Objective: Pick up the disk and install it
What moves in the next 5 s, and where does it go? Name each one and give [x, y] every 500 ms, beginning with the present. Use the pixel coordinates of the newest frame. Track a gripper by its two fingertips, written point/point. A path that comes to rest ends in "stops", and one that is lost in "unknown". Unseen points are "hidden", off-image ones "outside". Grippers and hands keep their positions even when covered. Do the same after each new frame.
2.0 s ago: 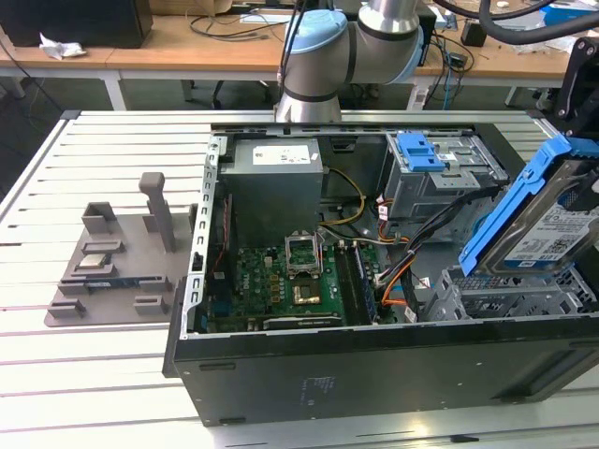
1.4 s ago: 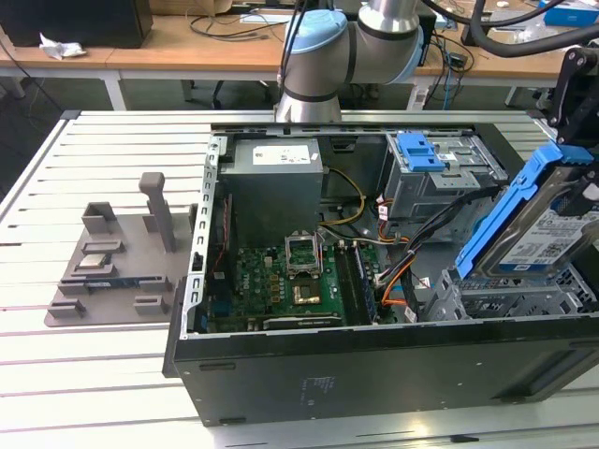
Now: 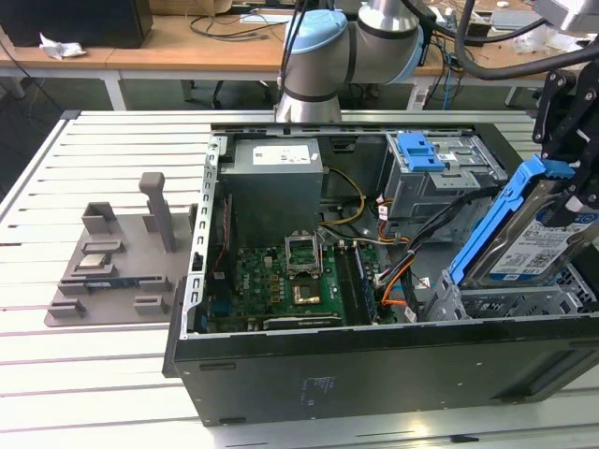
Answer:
hard disk in blue caddy: [533, 229] [529, 235] [524, 243] [518, 252] [508, 269] [497, 286] [487, 303] stops
gripper: [533, 196]/[549, 218] [529, 202]/[544, 224] [523, 211]/[537, 232] [519, 217]/[532, 239] [514, 223]/[527, 245] [506, 250]/[506, 251] [508, 248]/[508, 248] [510, 244]/[510, 245] [510, 244]/[510, 245] [510, 244]/[510, 245] [508, 240]/[513, 249]

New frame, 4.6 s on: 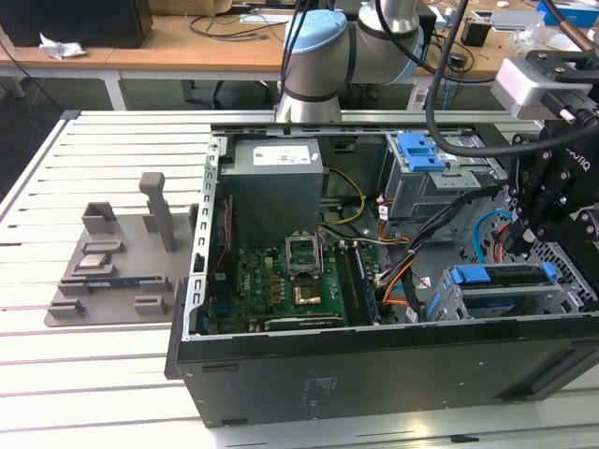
gripper: [510, 244]/[510, 245] [507, 238]/[514, 251] [505, 234]/[517, 255] [508, 234]/[521, 255] [529, 233]/[542, 254] [542, 231]/[556, 252] [538, 220]/[551, 239] [526, 208]/[539, 226] [517, 210]/[528, 227] stops

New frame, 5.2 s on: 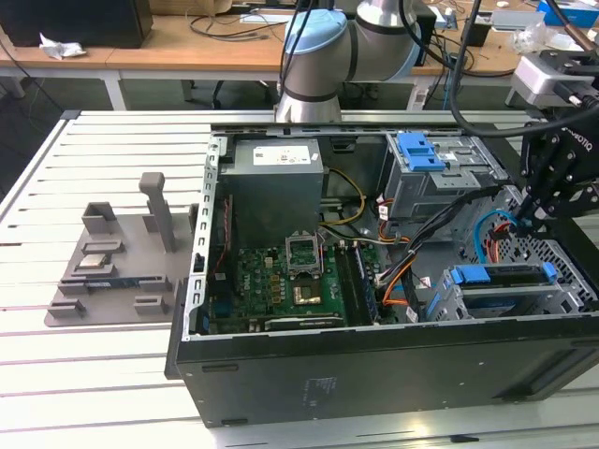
red and orange power cable: [504, 237] [505, 237] [505, 237] [505, 238] [505, 239] [505, 240] [505, 242] [506, 245] [507, 248] [508, 252] [509, 254]
gripper: [519, 217]/[525, 226] [520, 219]/[523, 224] [521, 221]/[524, 225] [522, 223]/[525, 228] [522, 225]/[525, 230] [522, 228]/[525, 232] [522, 232]/[525, 237] [523, 236]/[526, 241] [527, 244]/[530, 249] [529, 249]/[533, 254] [528, 251]/[531, 257]

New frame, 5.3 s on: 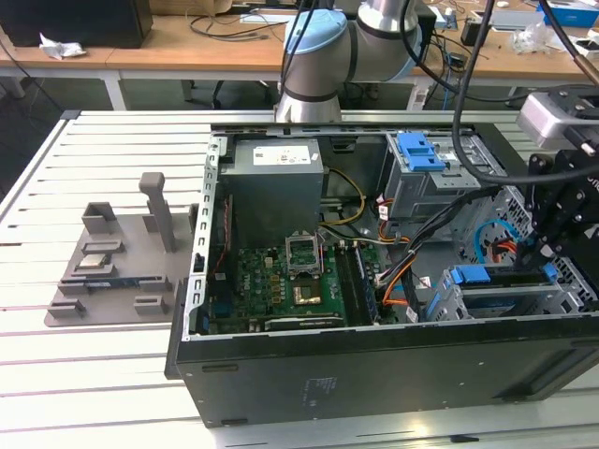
gripper: [526, 253]/[529, 258] [524, 255]/[527, 260] [523, 255]/[526, 260] [523, 256]/[526, 262] [523, 257]/[526, 262] [521, 259]/[524, 264] [520, 256]/[526, 266] [528, 243]/[535, 254] [541, 233]/[542, 234] stops

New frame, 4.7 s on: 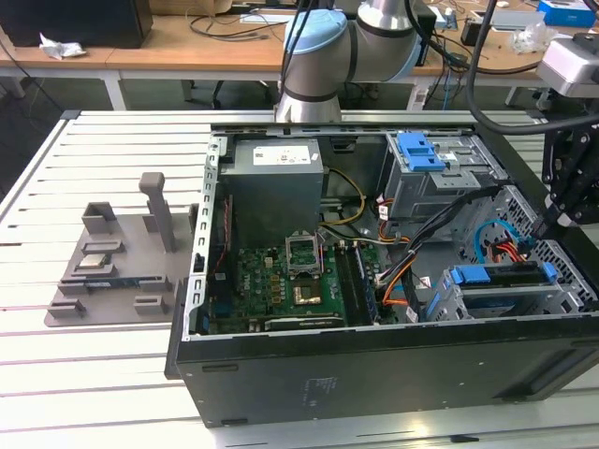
gripper: [543, 231]/[544, 231] [543, 231]/[544, 231] [543, 230]/[544, 231] [538, 223]/[549, 238] [512, 224]/[521, 239] [504, 225]/[513, 240] [503, 225]/[512, 241] [503, 227]/[512, 242] [514, 227]/[524, 242] [520, 231]/[530, 246] [518, 236]/[528, 251]

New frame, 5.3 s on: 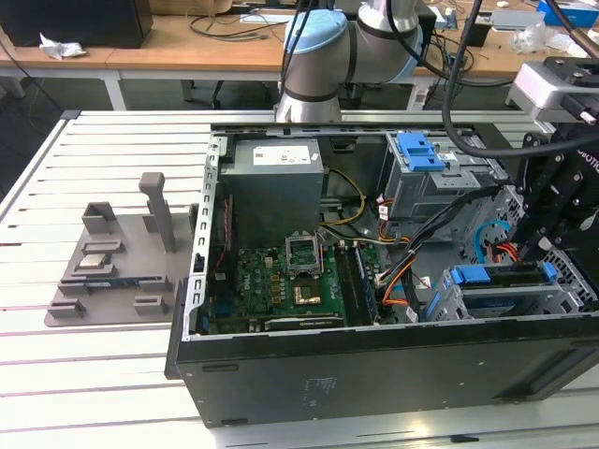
gripper: [516, 238]/[526, 254] [516, 238]/[526, 254] [519, 244]/[522, 249] [520, 247]/[523, 251] [513, 250]/[516, 255] [510, 250]/[513, 255] [508, 251]/[511, 256] [507, 252]/[510, 257] [506, 254]/[509, 258] stops

